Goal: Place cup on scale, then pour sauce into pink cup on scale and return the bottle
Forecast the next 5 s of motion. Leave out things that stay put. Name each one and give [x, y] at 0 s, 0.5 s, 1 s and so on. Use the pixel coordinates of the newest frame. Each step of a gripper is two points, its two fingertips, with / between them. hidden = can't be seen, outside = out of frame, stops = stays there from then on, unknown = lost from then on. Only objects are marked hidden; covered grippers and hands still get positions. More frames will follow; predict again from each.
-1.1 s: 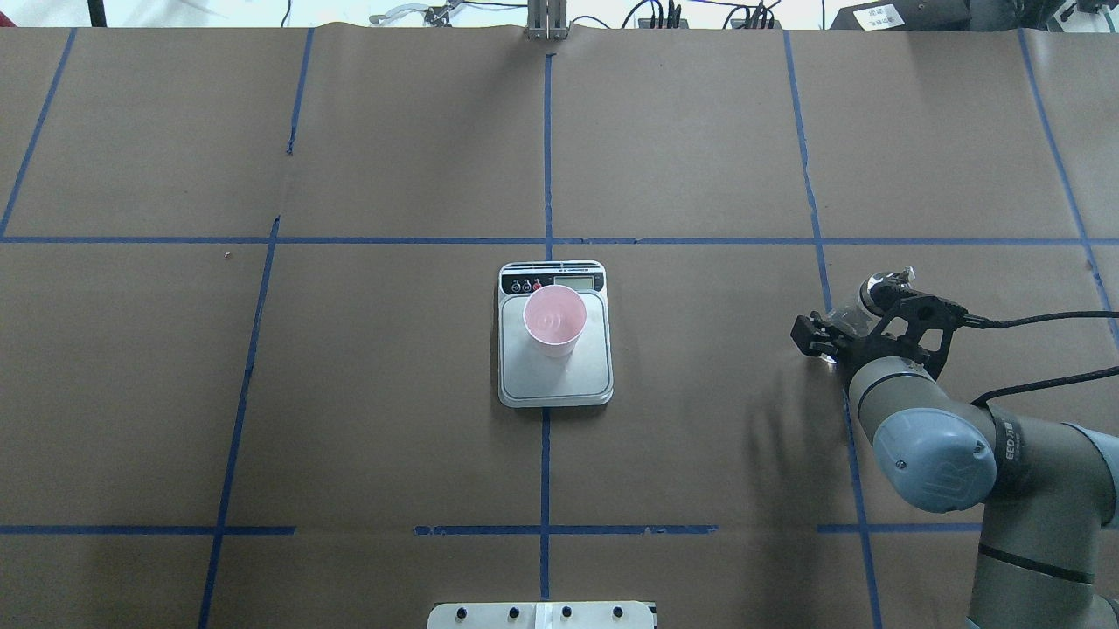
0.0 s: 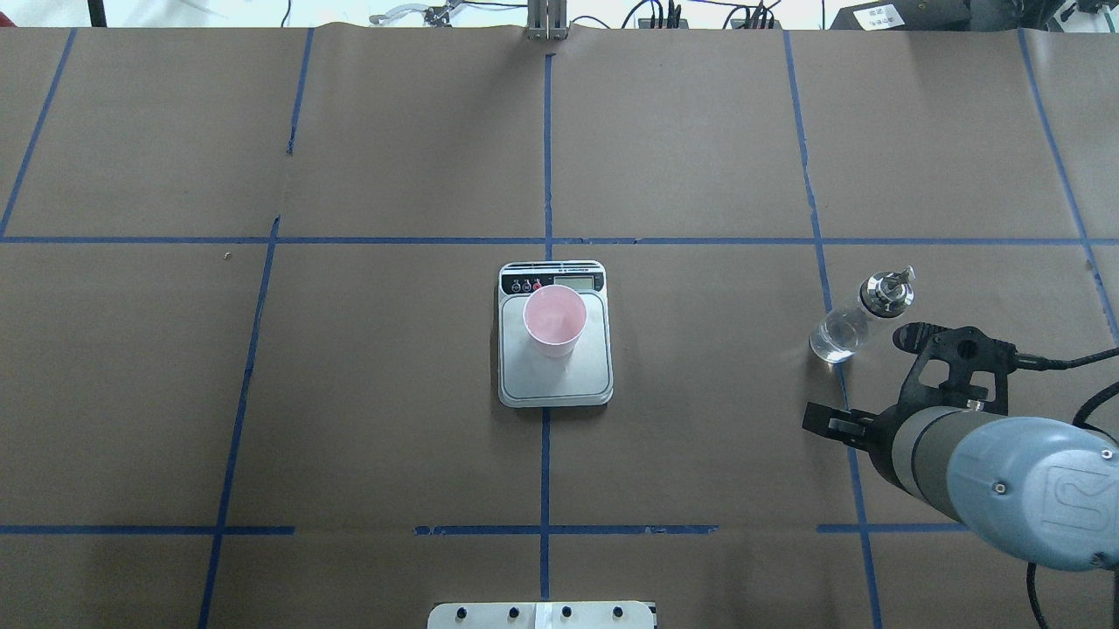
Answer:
robot's right gripper: [825, 418]/[910, 441] [822, 379]/[919, 403] [881, 281]/[987, 290] [994, 182]/[1099, 172] [1117, 147]/outside outside outside outside outside outside outside

